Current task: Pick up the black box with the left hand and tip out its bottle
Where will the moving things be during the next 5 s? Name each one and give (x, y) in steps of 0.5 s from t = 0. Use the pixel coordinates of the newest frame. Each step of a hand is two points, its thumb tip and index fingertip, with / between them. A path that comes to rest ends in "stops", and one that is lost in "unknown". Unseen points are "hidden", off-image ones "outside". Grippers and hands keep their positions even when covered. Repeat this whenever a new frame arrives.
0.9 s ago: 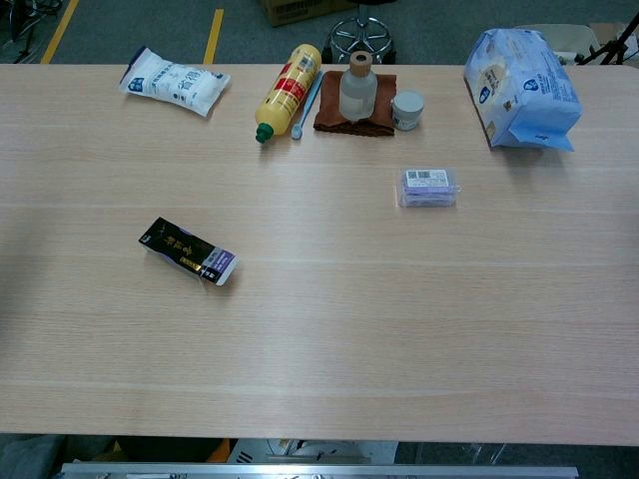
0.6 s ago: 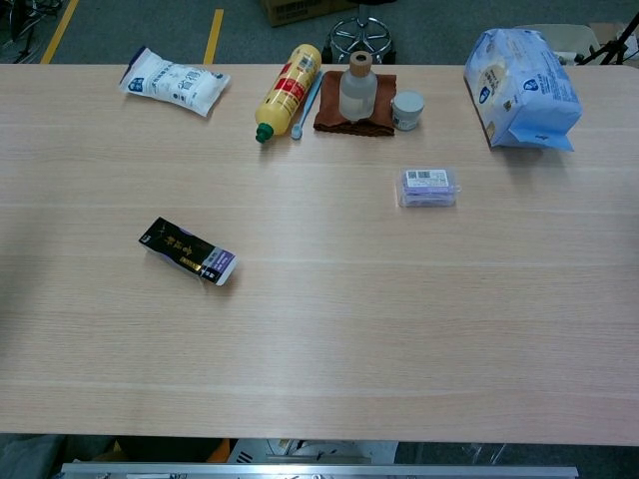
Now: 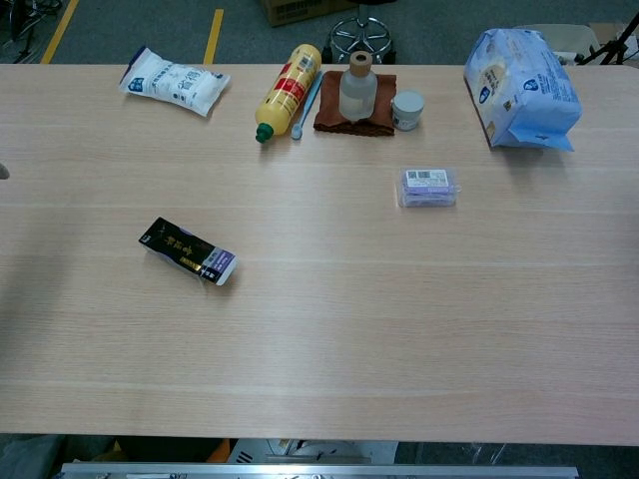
black cardboard box: (188, 251) (188, 251) (188, 251) (188, 251) (188, 251) (188, 251) (188, 251) (188, 251) (187, 252) (176, 254) (158, 245)
five-fingered robot hand: (0, 255)/(8, 176) (40, 253)/(73, 172) (82, 257)/(124, 192) (100, 263)/(141, 209) (125, 263)/(169, 214) (136, 260)/(174, 217) (141, 255)/(173, 216) (141, 254)/(168, 219) (139, 254)/(162, 223) (129, 252)/(151, 224) (107, 237)/(131, 210)

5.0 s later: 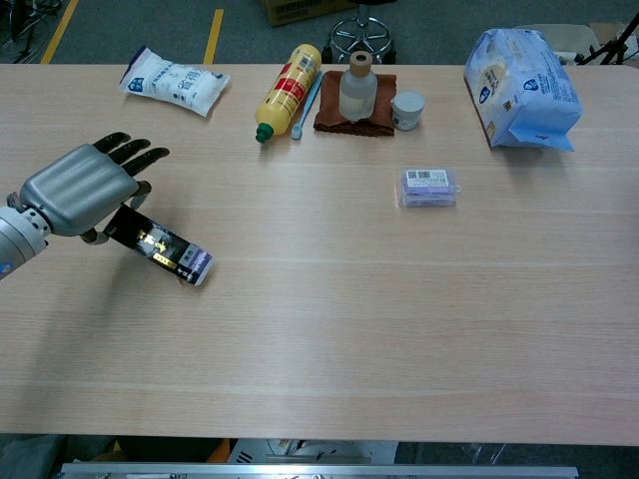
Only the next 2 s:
black cardboard box: (158, 245) (129, 201) (123, 171) (103, 186) (106, 216)
black bottle with red cap: hidden (160, 211) (173, 209) (185, 206) (190, 206)
five-fingered robot hand: (107, 237)/(131, 210) (88, 193)/(111, 170) (80, 164)/(104, 143) (47, 184)/(70, 154) (44, 222)/(69, 172)

